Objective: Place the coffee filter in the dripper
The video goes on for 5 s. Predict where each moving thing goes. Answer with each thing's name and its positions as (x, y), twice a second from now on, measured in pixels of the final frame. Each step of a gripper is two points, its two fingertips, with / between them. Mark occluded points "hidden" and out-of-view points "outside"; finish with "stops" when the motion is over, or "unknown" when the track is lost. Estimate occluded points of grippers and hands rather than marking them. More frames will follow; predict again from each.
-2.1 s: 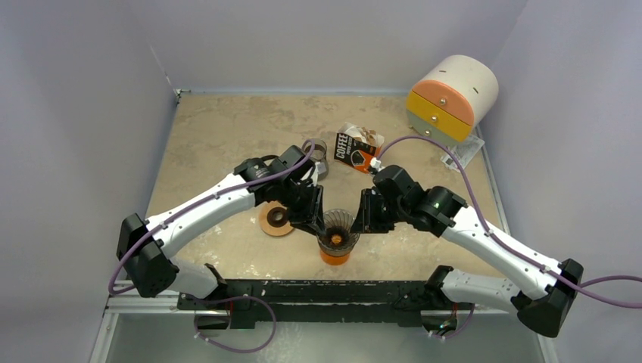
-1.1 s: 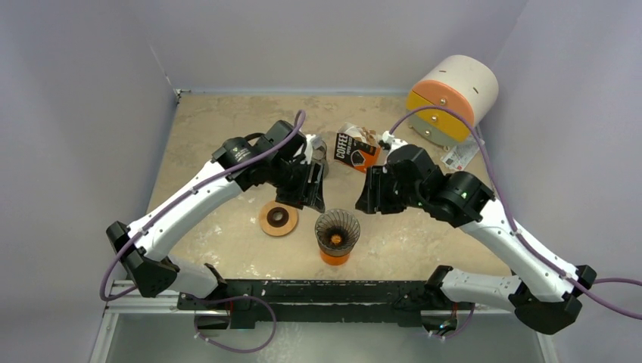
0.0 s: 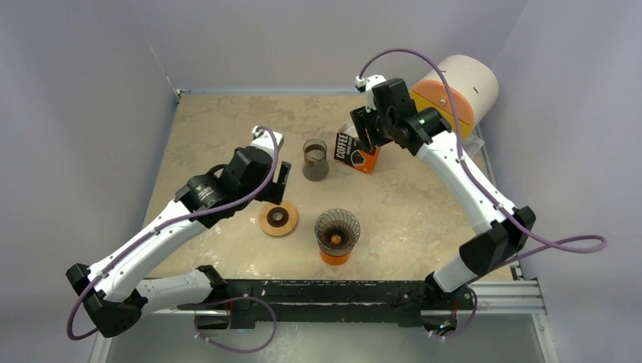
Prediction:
orange and black coffee filter box: (358, 149) (358, 149) (358, 149) (358, 149) (358, 149) (358, 149) (358, 149) (363, 149) (379, 158) (389, 164) (391, 164)
robot's right gripper: (363, 140)/(383, 132) (366, 141)/(378, 136) (365, 150)/(374, 145) (366, 144)/(374, 140) (365, 147)/(372, 143) (367, 146)/(370, 144) (367, 148)/(369, 146) (368, 147)/(368, 147) (380, 154)/(380, 154) (390, 163)/(390, 163) (387, 159)/(391, 159)

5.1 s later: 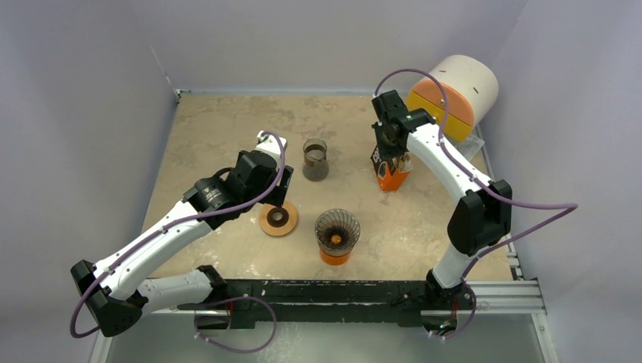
robot's right gripper: (387, 157)/(391, 156) (390, 139)/(397, 138) (391, 137)/(398, 136) (392, 136)/(397, 135) (388, 140)/(393, 139) stops

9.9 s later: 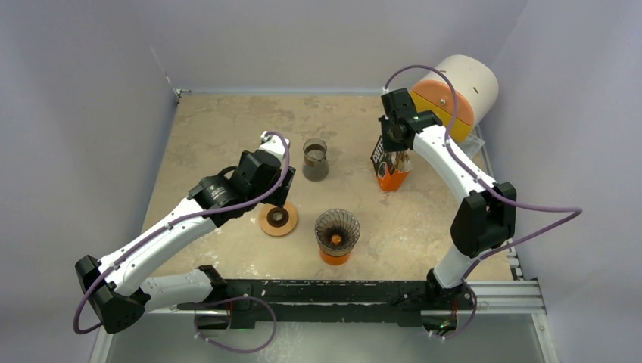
brown paper coffee filter: (394, 159) (394, 159) (394, 159) (394, 159) (394, 159) (394, 159) (394, 159) (393, 156) (392, 146) (382, 139) (371, 132)
robot's right gripper: (390, 149)/(394, 148) (390, 148)/(394, 148) (390, 149)/(394, 149) (390, 152)/(393, 152) (391, 152)/(391, 152) (392, 152)/(392, 152) (392, 149)/(392, 149) (393, 144)/(393, 144) (397, 136)/(397, 136) (398, 129)/(398, 129) (384, 128)/(384, 128)

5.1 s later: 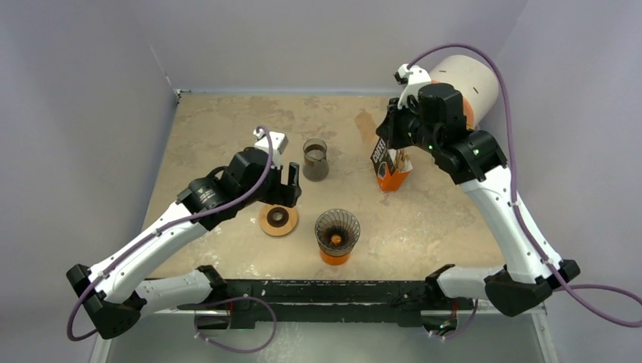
brown paper coffee filter: (368, 130) (344, 134) (327, 142) (318, 150) (317, 161) (312, 170) (313, 174) (315, 191) (306, 212) (305, 221) (307, 229)
robot's left gripper: (272, 183)/(300, 191) (295, 181)/(317, 183) (313, 180)/(322, 183) (324, 173)/(323, 178) (325, 173)/(320, 179) (320, 179)/(319, 180) (320, 185)/(319, 186) (318, 202)/(318, 203) (305, 220)/(305, 221) (306, 234)/(306, 235) (304, 239)/(304, 240)
robot's right gripper: (379, 129)/(379, 129) (359, 135)/(359, 135) (345, 140)/(345, 140) (338, 153)/(338, 153) (348, 166)/(348, 166) (356, 168)/(356, 168) (354, 168)/(354, 166) (356, 183)/(362, 170) (360, 198)/(362, 179) (349, 209)/(347, 194) (340, 224)/(338, 214)

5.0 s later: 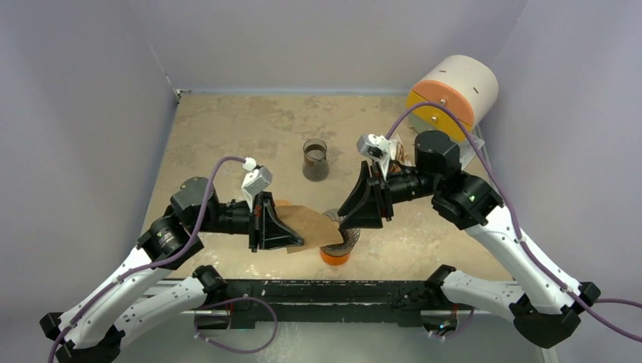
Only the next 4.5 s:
brown paper coffee filter: (307, 229) (306, 230) (304, 232) (304, 232) (304, 231) (311, 216) (312, 186) (305, 173) (295, 166) (296, 165)
robot's left gripper: (304, 239)/(304, 240) (303, 241)/(303, 242) (301, 244)/(301, 246) (301, 242)/(301, 243) (302, 243)/(302, 244) (294, 230)/(299, 242) (282, 215)/(293, 225) (284, 196)/(297, 200) (287, 185)/(301, 186) (292, 183)/(307, 183)
robot's right gripper: (340, 224)/(338, 214) (335, 223)/(334, 217) (331, 225)/(330, 220) (324, 233)/(323, 228) (313, 234)/(313, 234) (318, 223)/(318, 223) (328, 191)/(328, 191) (315, 182)/(315, 182) (311, 177)/(311, 177) (310, 177)/(310, 177)

